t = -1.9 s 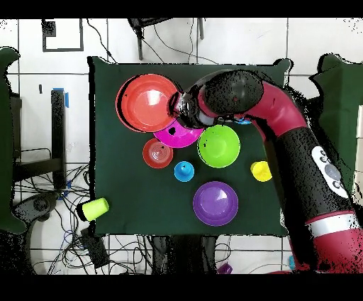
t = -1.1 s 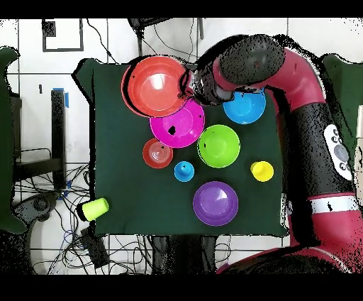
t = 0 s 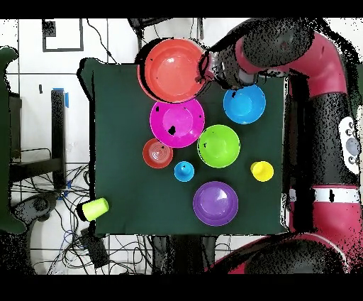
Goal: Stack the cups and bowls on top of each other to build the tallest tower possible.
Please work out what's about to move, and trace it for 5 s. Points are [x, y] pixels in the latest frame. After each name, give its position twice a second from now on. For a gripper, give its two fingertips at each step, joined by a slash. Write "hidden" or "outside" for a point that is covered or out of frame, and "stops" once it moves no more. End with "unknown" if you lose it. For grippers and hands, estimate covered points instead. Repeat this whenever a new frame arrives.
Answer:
large red bowl: [174, 70] [191, 74] [197, 77] [205, 77] [217, 80] [229, 88] [233, 97] [225, 108] [220, 116] [219, 121] [216, 121]
gripper: [201, 79]/[201, 79] [215, 79]/[215, 79] [222, 81]/[222, 81] [230, 82]/[230, 82] [242, 83]/[242, 83] [256, 89]/[256, 89] [255, 97]/[255, 97] [247, 108]/[247, 108] [242, 114]/[242, 114] [240, 120]/[240, 120] [236, 119]/[236, 119]

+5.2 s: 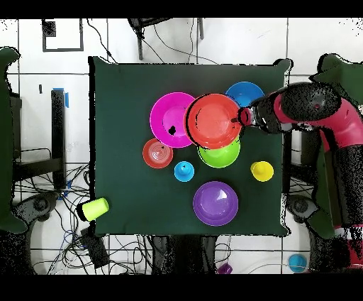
large red bowl: [214, 122] [213, 122] [213, 121] [213, 122] [217, 124] [225, 125] [231, 125] [240, 130] [248, 141] [243, 153] [235, 158]
gripper: [235, 119]/[235, 119] [234, 120]/[234, 120] [235, 119]/[235, 119] [232, 121]/[232, 121] [238, 123]/[238, 123] [246, 124]/[246, 124] [252, 125]/[252, 125] [262, 131]/[262, 131] [267, 142]/[267, 142] [262, 155]/[262, 155] [252, 157]/[252, 157]

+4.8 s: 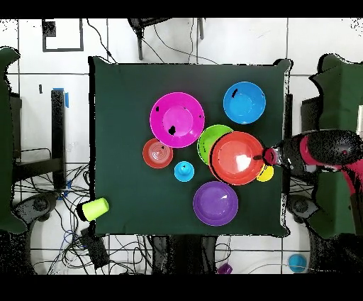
large red bowl: [238, 158] [231, 157] [229, 155] [228, 152] [224, 151] [220, 150] [214, 149] [210, 146] [209, 141] [211, 137] [212, 137]
gripper: [257, 157]/[257, 157] [250, 156]/[250, 156] [249, 153]/[249, 153] [247, 151]/[247, 151] [244, 148]/[244, 148] [240, 147]/[240, 147] [234, 145]/[234, 145] [230, 143]/[230, 143] [229, 136]/[229, 136] [232, 134]/[232, 134] [233, 133]/[233, 133]

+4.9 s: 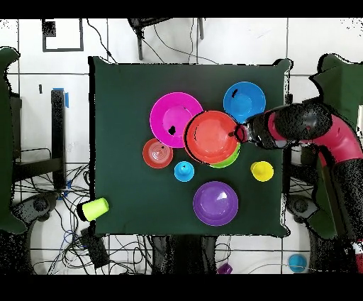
large red bowl: [212, 137] [213, 137] [214, 136] [215, 136] [216, 134] [217, 132] [219, 131] [222, 132] [225, 132] [231, 133] [234, 141]
gripper: [233, 133]/[233, 133] [234, 133]/[234, 133] [235, 133]/[235, 133] [236, 132]/[236, 132] [235, 132]/[235, 132] [237, 129]/[237, 129] [238, 129]/[238, 129] [241, 130]/[241, 130] [245, 131]/[245, 131] [251, 132]/[251, 132] [255, 139]/[255, 139]

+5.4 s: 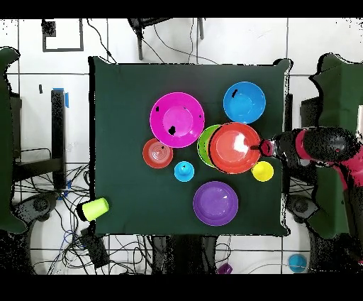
large red bowl: [235, 148] [228, 152] [226, 152] [225, 152] [223, 152] [221, 151] [222, 148] [224, 141] stops
gripper: [254, 147]/[254, 147] [246, 151]/[246, 151] [245, 150]/[245, 150] [245, 150]/[245, 150] [243, 150]/[243, 150] [240, 149]/[240, 149] [242, 145]/[242, 145] [245, 137]/[245, 137] stops

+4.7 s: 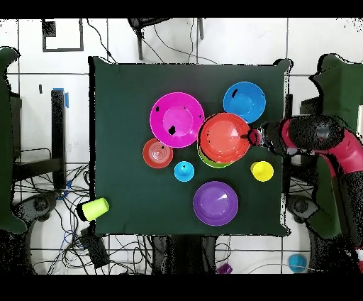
large red bowl: [225, 138] [226, 142] [223, 146] [219, 149] [219, 148] [219, 148] [218, 148] [217, 147] [216, 147] [217, 146] [222, 145]
gripper: [244, 136]/[244, 136] [245, 139]/[245, 139] [243, 143]/[243, 143] [238, 147]/[238, 147] [234, 148]/[242, 146] [235, 148]/[243, 146] [234, 150]/[243, 148] [232, 148]/[241, 145] [230, 146]/[239, 143] [231, 146]/[241, 143] [227, 143]/[236, 140]

